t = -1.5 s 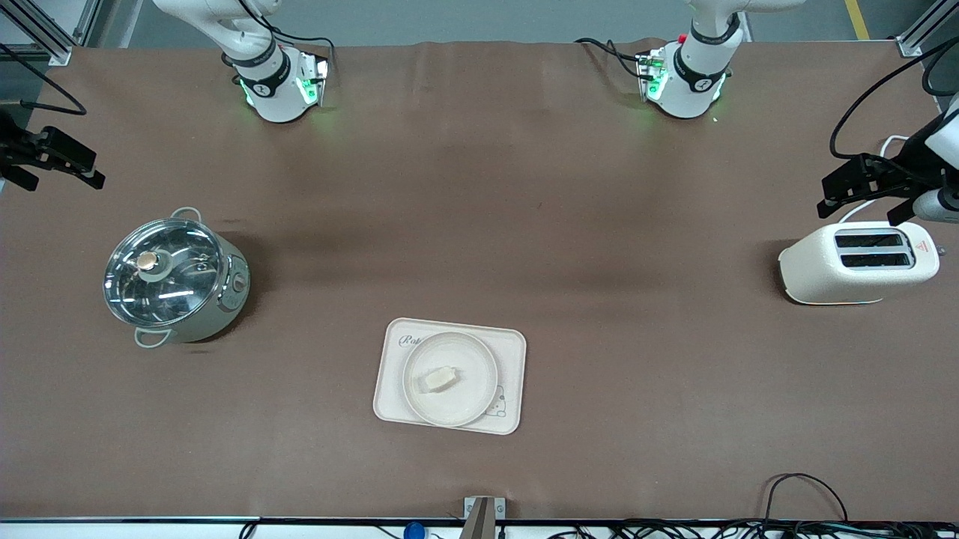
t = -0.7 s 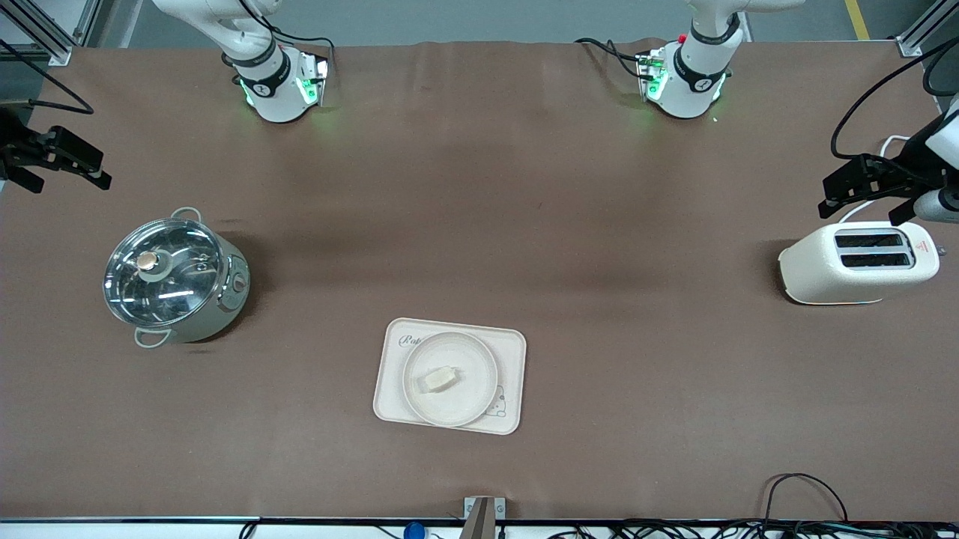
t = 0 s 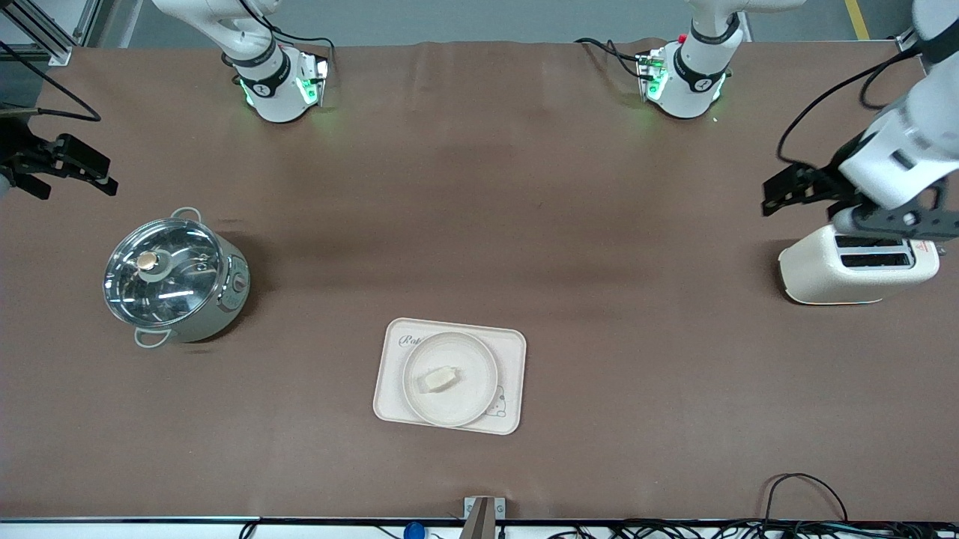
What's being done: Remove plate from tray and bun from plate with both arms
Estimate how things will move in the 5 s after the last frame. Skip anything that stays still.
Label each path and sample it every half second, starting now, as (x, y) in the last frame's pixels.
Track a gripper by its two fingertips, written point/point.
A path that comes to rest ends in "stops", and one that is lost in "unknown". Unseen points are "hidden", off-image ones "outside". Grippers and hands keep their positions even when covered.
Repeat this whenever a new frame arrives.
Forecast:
round cream plate: (451, 379) (451, 379) (451, 379) (451, 379) (451, 379) (451, 379) (451, 379) (466, 344) (475, 283) (479, 259) (481, 258)
small pale bun: (437, 379) (437, 379) (437, 379) (437, 379) (437, 379) (437, 379) (437, 379) (453, 346) (463, 286) (473, 260) hidden
robot's left gripper: (762, 214)/(822, 219) (669, 277)/(721, 276) (656, 312)/(706, 311) (655, 318)/(704, 315) (655, 318)/(703, 315) (654, 318)/(703, 315) (654, 318)/(703, 315) (654, 318)/(703, 315) (654, 319)/(702, 314) (587, 297)/(632, 285) (491, 275)/(532, 261)
robot's right gripper: (51, 194)/(113, 190) (103, 225)/(155, 220) (227, 295)/(272, 288) (347, 327)/(385, 328) (388, 352)/(420, 357) (400, 367)/(417, 371) (405, 371)/(407, 371) (411, 358)/(413, 358) (429, 275)/(431, 275) (434, 261)/(442, 260) (391, 269)/(425, 268)

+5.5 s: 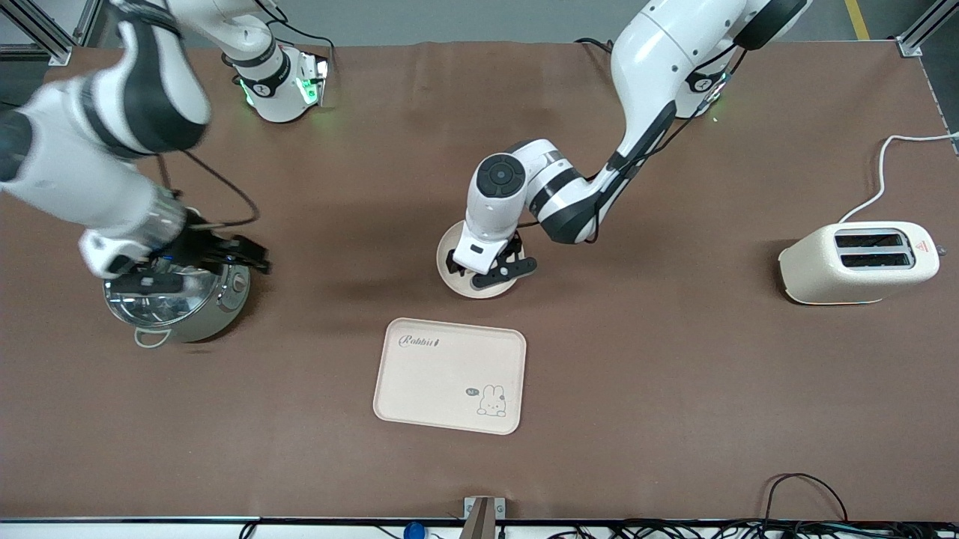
robot's left gripper: (461, 272)/(499, 260) (460, 268)/(497, 255) (458, 263)/(491, 252) (467, 264)/(484, 259) (482, 271)/(489, 269) (584, 315)/(590, 314) (660, 326)/(667, 326) (648, 329)/(683, 328) (664, 339)/(712, 338) (692, 289)/(748, 289) (784, 208)/(849, 207)
robot's right gripper: (221, 270)/(266, 269) (58, 233)/(118, 230) (15, 201)/(81, 197) (22, 197)/(87, 193) (21, 197)/(86, 193) (27, 190)/(89, 191) stops

